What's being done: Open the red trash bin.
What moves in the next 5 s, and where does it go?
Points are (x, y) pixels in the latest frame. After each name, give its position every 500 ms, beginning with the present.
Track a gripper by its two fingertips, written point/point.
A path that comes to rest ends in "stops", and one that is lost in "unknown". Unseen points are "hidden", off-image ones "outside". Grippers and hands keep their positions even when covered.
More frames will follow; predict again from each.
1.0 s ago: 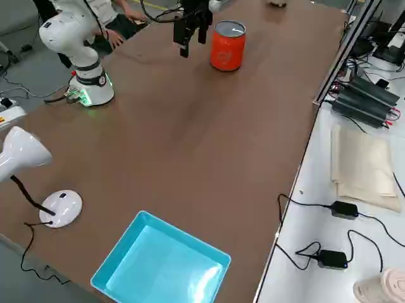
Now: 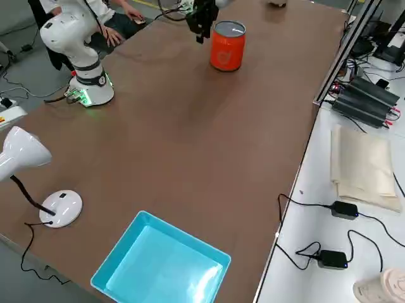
grey lid of red trash bin: (230, 28) (230, 28) (230, 28) (230, 28) (230, 28) (230, 28) (230, 28) (230, 27) (231, 25) (233, 21) (234, 18)
black robot gripper: (200, 43)/(208, 37) (221, 16)/(223, 11) (225, 15)/(232, 10) (226, 20)/(238, 16) (227, 25)/(242, 20) (228, 31)/(241, 23) (228, 33)/(241, 24) (228, 31)/(241, 24) (228, 28)/(241, 23) (229, 22)/(238, 14) (221, 25)/(228, 14)

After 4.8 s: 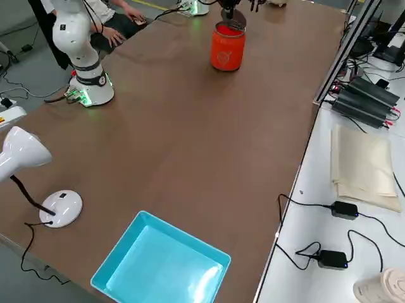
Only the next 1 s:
black robot gripper: (229, 19)/(235, 9) (208, 33)/(218, 21) (186, 47)/(201, 33)

